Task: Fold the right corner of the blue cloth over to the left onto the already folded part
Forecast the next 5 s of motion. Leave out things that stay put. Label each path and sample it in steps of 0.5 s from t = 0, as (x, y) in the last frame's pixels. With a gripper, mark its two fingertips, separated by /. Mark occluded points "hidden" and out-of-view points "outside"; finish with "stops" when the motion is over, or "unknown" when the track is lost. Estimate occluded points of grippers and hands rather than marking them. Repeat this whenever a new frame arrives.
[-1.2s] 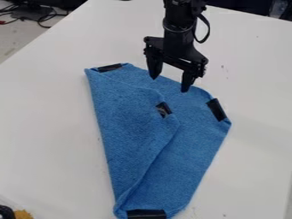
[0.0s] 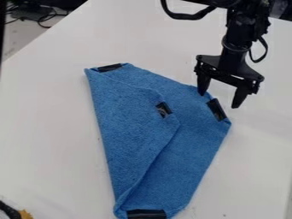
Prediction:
blue cloth: (155, 134) (155, 134) (157, 133) (163, 130) (170, 128) (166, 132) (162, 137) stops
black robot gripper: (202, 96)/(234, 108) (209, 105)/(236, 116) (215, 107)/(229, 112) (222, 103)/(228, 105) (228, 97)/(233, 99) (202, 99)/(207, 100) (170, 115)/(174, 116) (155, 128)/(160, 129) (151, 131)/(157, 132) (122, 114)/(155, 119) (110, 91)/(143, 101)

